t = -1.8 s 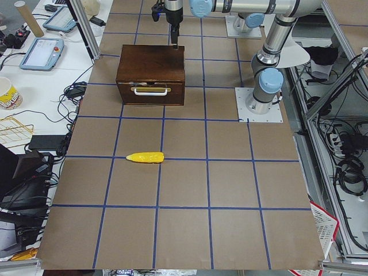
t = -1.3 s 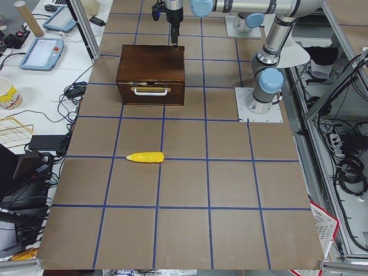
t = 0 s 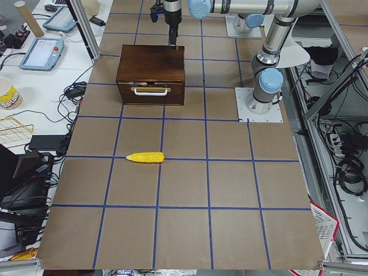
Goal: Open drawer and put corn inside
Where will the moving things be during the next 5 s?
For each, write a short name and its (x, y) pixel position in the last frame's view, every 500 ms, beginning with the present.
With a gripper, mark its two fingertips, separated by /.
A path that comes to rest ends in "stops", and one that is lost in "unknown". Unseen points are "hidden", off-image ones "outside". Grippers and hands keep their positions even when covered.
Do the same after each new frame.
robot's left gripper: (174, 49)/(176, 38) (173, 49)/(175, 38) (171, 53)/(171, 41) (167, 66)/(166, 53) (160, 85)/(160, 70) (153, 99)/(155, 84) (152, 106)/(153, 91) stops

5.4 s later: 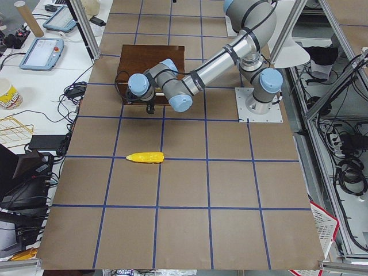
wooden drawer with white handle: (151, 87) (150, 89) (150, 90) (150, 94) (149, 96) (149, 98) stops
robot's left gripper: (153, 109)/(154, 93) (152, 110)/(153, 95) (152, 113)/(152, 97) (151, 118)/(152, 102) (150, 119)/(151, 103) (148, 121)/(150, 105) (148, 125)/(150, 108) (146, 129)/(149, 112) (146, 131)/(148, 115) (142, 135)/(144, 119) (140, 151)/(142, 134)

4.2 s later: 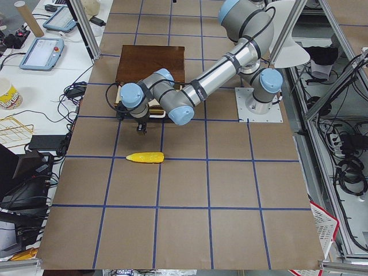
yellow corn cob: (146, 158) (146, 158) (146, 158) (146, 158) (146, 158) (146, 158) (145, 158) (142, 152) (139, 133) (138, 115) (141, 105)
robot's left gripper: (145, 131)/(148, 115) (140, 141)/(143, 124) (140, 155)/(142, 139) (144, 161)/(144, 145) (146, 162)/(146, 146) (148, 163)/(148, 148) (149, 162)/(150, 155) (145, 154)/(145, 150) (141, 131)/(142, 127) (141, 102)/(141, 99) (145, 93)/(145, 89)

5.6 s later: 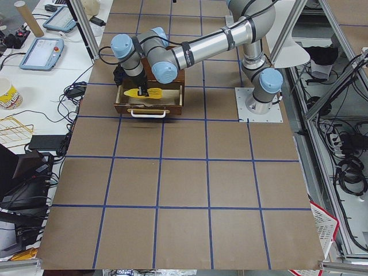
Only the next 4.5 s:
robot's left gripper: (148, 96)/(148, 93) (150, 99)/(150, 95) (149, 101)/(149, 93) (148, 102)/(148, 88) (147, 98)/(148, 84) (149, 83)/(152, 70) (153, 60)/(158, 49) (162, 52)/(165, 41) (169, 51)/(172, 40) (172, 52)/(174, 41)

